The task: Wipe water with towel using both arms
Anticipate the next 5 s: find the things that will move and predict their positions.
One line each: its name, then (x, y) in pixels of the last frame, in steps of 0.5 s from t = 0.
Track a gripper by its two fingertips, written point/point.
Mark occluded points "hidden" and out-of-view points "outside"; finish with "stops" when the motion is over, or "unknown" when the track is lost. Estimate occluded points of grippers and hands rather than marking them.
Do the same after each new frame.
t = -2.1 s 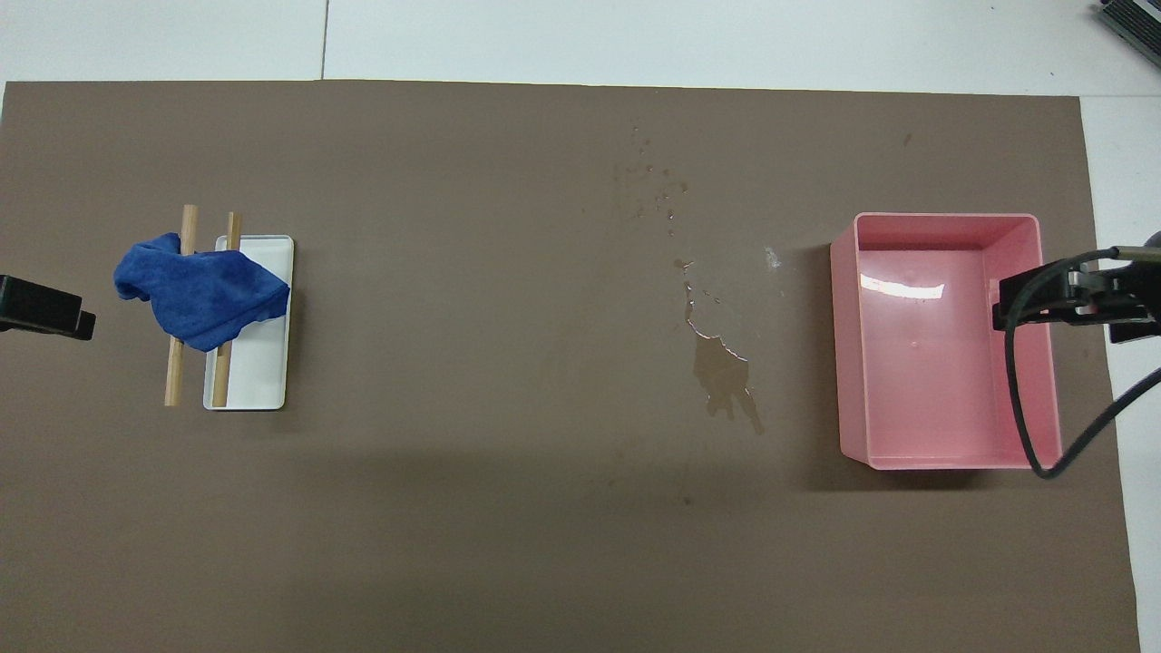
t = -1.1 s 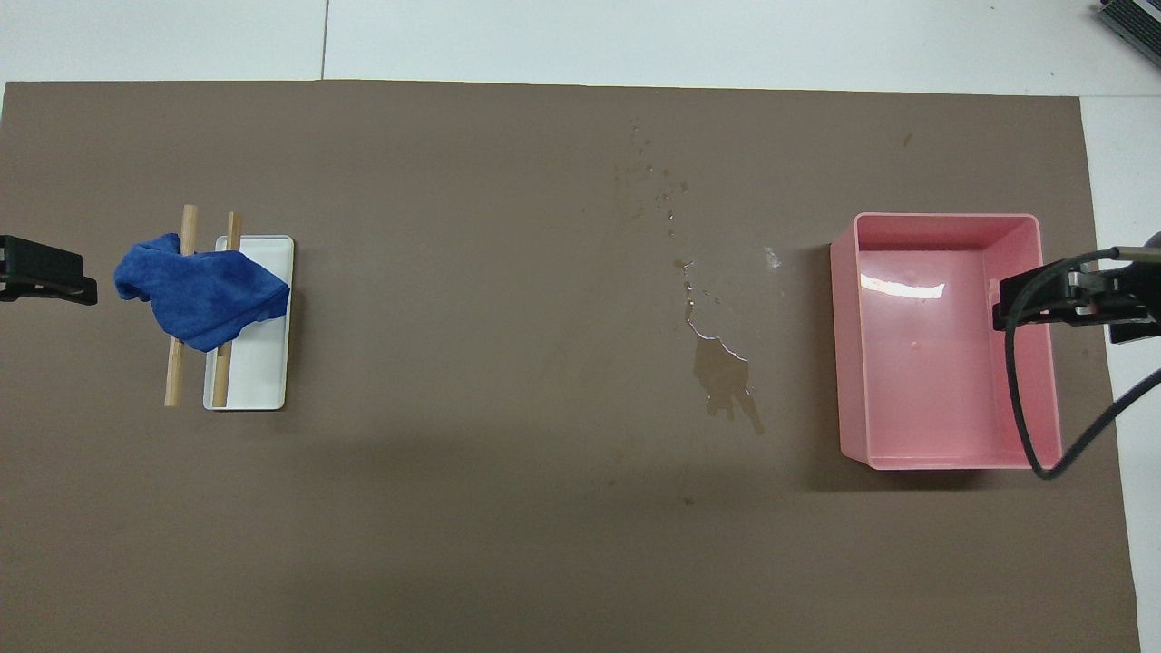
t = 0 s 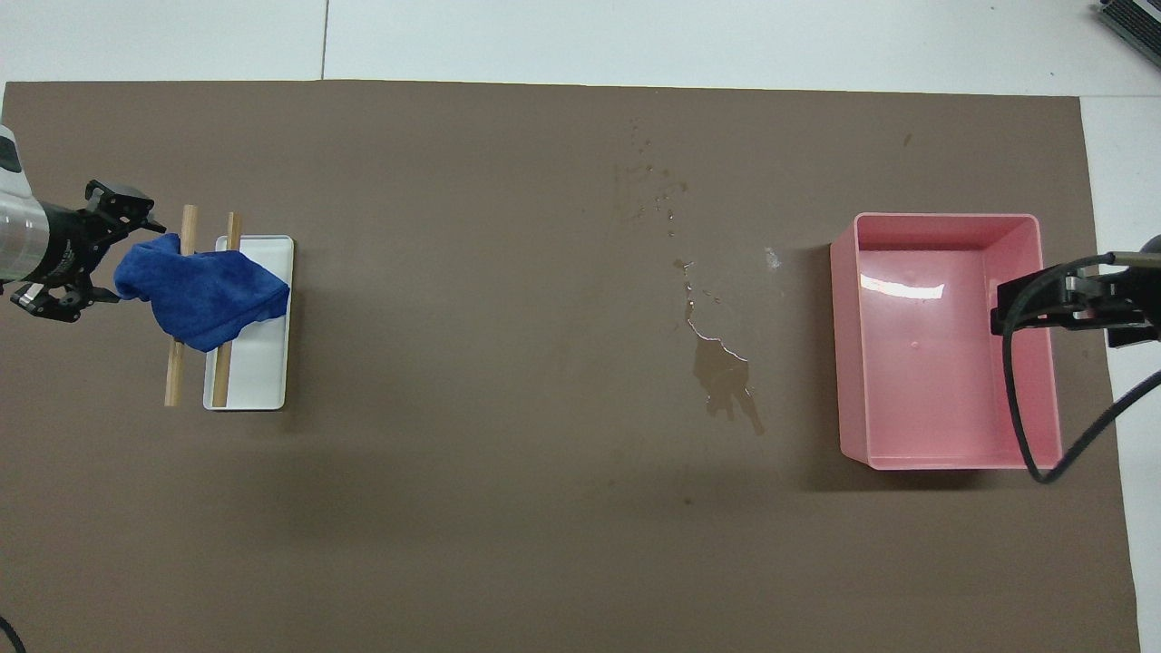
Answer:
blue towel: (203, 290) (203, 290) (197, 286) (223, 274) (273, 259) (356, 244) (435, 240) (498, 261) (523, 281) (547, 292) (533, 296)
robot's left gripper: (155, 229)/(113, 293) (172, 240)/(139, 289) (151, 255)/(142, 267) (151, 222)/(142, 233) (227, 213)/(220, 226) (311, 203)/(307, 219) (391, 197)/(387, 215) (460, 220)/(455, 237) (489, 242)/(483, 261) (541, 244)/(536, 263) (530, 242)/(525, 260)
robot's right gripper: (1111, 334)/(1000, 322) (1109, 336)/(998, 325) (1109, 336)/(998, 325) (1109, 336)/(999, 325) (1093, 337)/(983, 328) (1029, 347)/(927, 333) (885, 384)/(796, 327) (693, 386)/(633, 287) (622, 319)/(593, 215) (544, 320)/(528, 223) (525, 305)/(514, 235)

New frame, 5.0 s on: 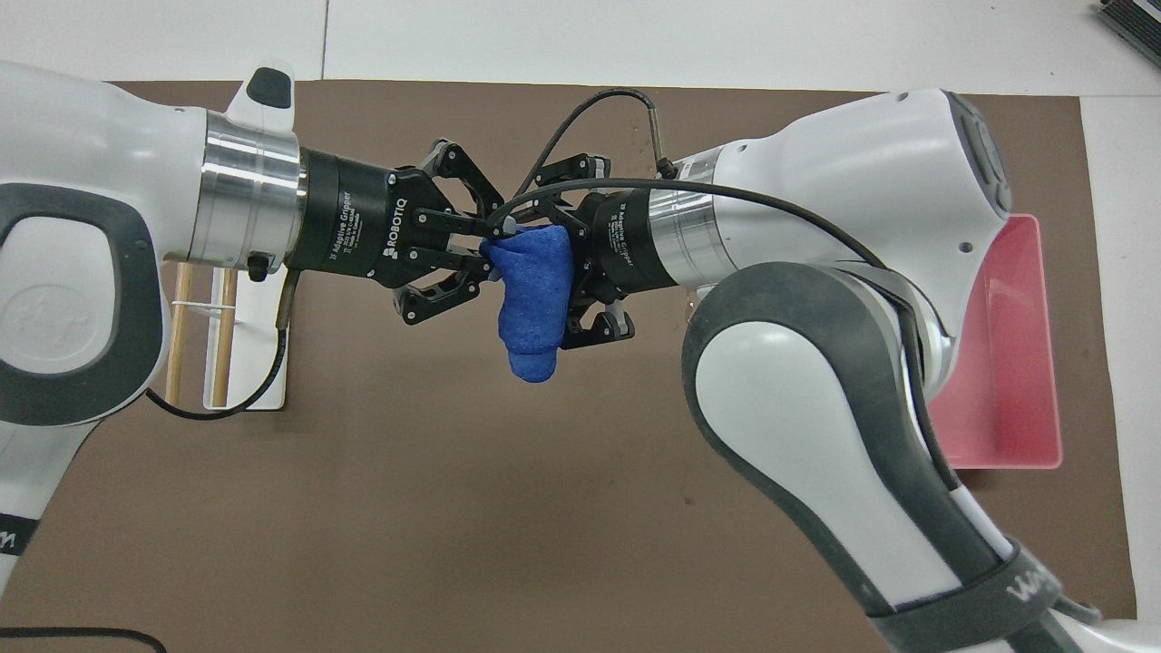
blue towel: (533, 296) (526, 293) (532, 299) (571, 345) (669, 415) (726, 427) (774, 430) (779, 436) (772, 436) (763, 427) (762, 421)
robot's left gripper: (530, 242)/(525, 260) (524, 239)/(519, 258) (513, 214)/(491, 288) (431, 204)/(386, 292) (258, 148)/(208, 219) (192, 194)/(111, 225) (170, 279)/(75, 284) (163, 302)/(65, 295) stops
robot's right gripper: (526, 307)/(514, 233) (515, 277)/(513, 260) (529, 276)/(526, 261) (564, 321)/(558, 308) (661, 401)/(651, 396) (716, 423)/(706, 424) (779, 430)/(770, 434) (780, 441)/(771, 445) (772, 443)/(763, 446) (770, 438)/(761, 442) (768, 431)/(760, 435)

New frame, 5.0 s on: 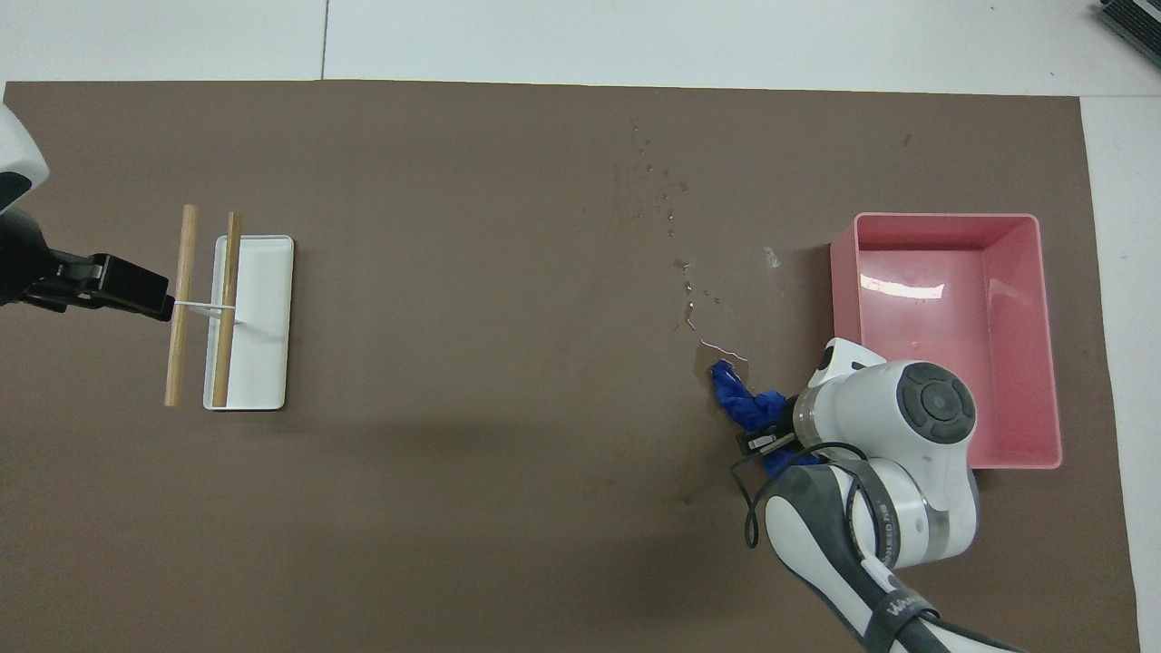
blue towel: (762, 421) (751, 403) (740, 389) (735, 381) (730, 374) (771, 389) (872, 377) (992, 340) (972, 343) (938, 354) (938, 354)
robot's right gripper: (767, 429)/(759, 433) (753, 411)/(744, 414) (739, 396)/(731, 400) (733, 385)/(725, 389) (729, 373)/(720, 377) (775, 391)/(765, 395) (891, 369)/(880, 372) (974, 328)/(964, 327) (974, 329)/(956, 326) (1014, 322)/(950, 314) (1072, 315)/(980, 302)

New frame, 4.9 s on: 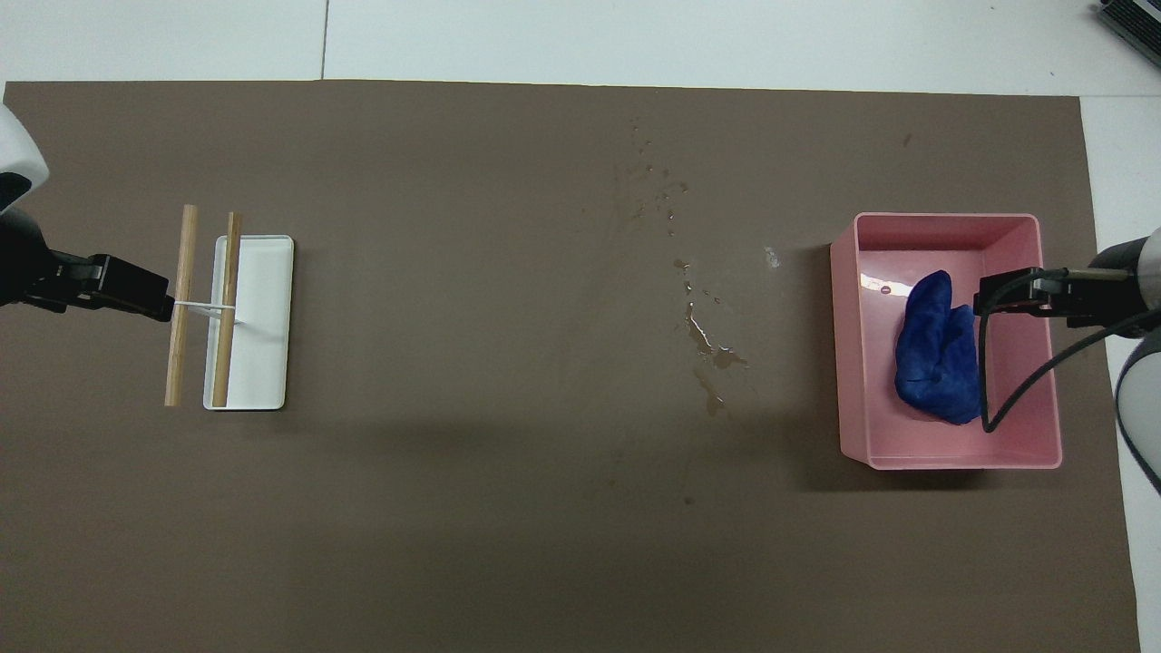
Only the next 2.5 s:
robot's right gripper: (1068, 316)/(980, 305) (1073, 321)/(965, 308) (1112, 319)/(1007, 298) (1082, 324)/(981, 307) stops

